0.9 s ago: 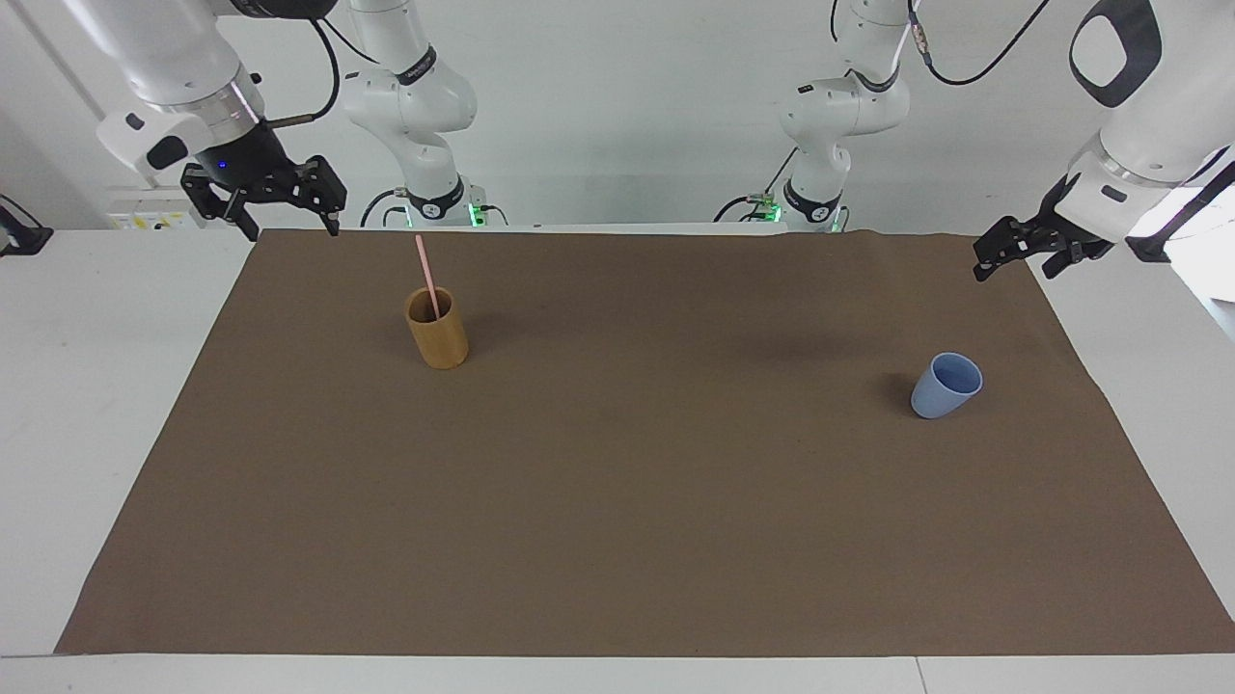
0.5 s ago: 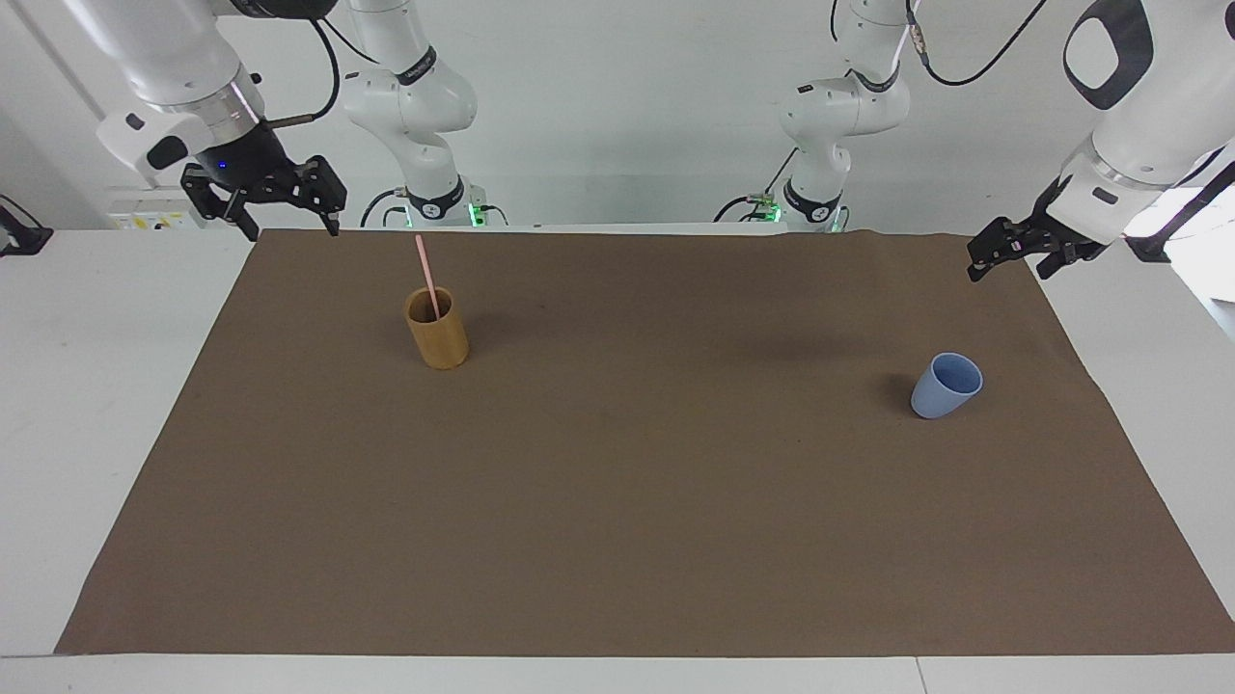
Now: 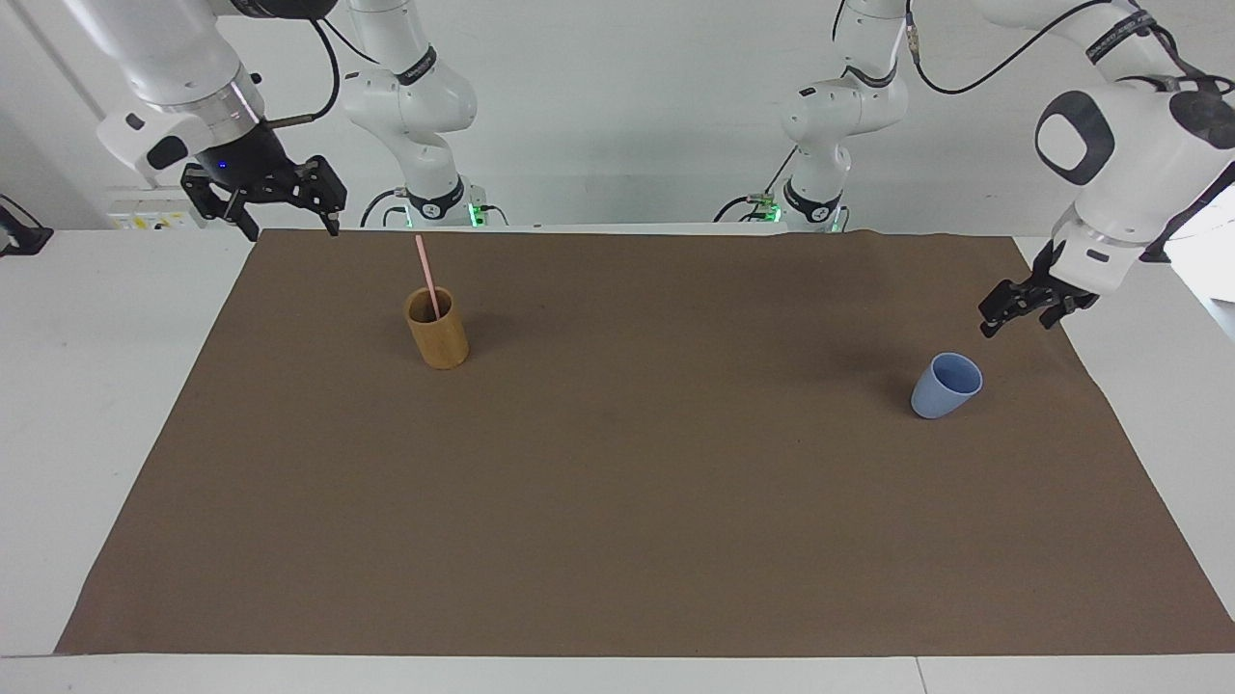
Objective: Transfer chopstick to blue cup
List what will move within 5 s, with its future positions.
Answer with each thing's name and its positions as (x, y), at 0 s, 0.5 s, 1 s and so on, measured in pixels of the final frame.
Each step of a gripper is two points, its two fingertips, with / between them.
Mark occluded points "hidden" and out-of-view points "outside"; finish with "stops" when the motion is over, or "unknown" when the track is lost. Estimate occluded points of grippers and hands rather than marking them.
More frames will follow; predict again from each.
blue cup: (946, 386) (946, 386) (947, 387) (904, 397) (754, 373) (699, 360) stops
pink chopstick: (432, 297) (432, 297) (432, 297) (432, 297) (432, 297) (432, 297) (432, 297) (432, 297) (434, 300) (418, 267) (545, 251)
robot's left gripper: (992, 330)/(1047, 322) (960, 376)/(1009, 368) (969, 379)/(978, 378) (920, 389)/(923, 388) (747, 358)/(750, 358) (709, 346)/(715, 344) (699, 344)/(741, 329) (889, 300)/(943, 285) (980, 281)/(1041, 274) (979, 267)/(1042, 260) (983, 270)/(1045, 262)
robot's right gripper: (258, 236)/(333, 231) (258, 236)/(332, 231) (258, 236)/(333, 231) (310, 247)/(378, 236) (373, 261)/(432, 250) (395, 268)/(443, 257) (405, 268)/(441, 260) (418, 266)/(432, 263) (421, 264)/(426, 263) (392, 217)/(398, 216) (521, 186)/(527, 185)

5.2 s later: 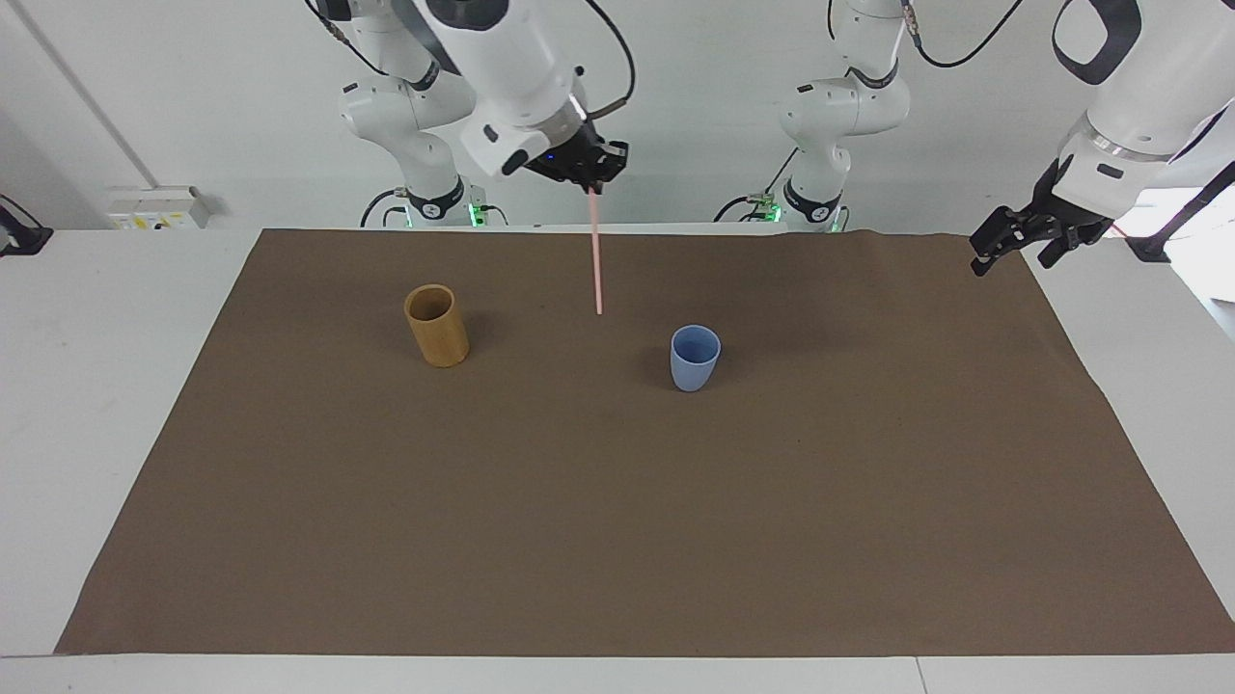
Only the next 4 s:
pink chopstick: (596, 249) (698, 254) (708, 281) (700, 294) (702, 308) (712, 328) stops
robot's right gripper: (592, 189)/(597, 189) (702, 201)/(708, 201) (716, 229)/(721, 230) (706, 237)/(711, 238) (692, 245)/(708, 249) (620, 258)/(679, 264) (377, 251)/(446, 256) (245, 216)/(316, 217) (245, 214)/(316, 216)

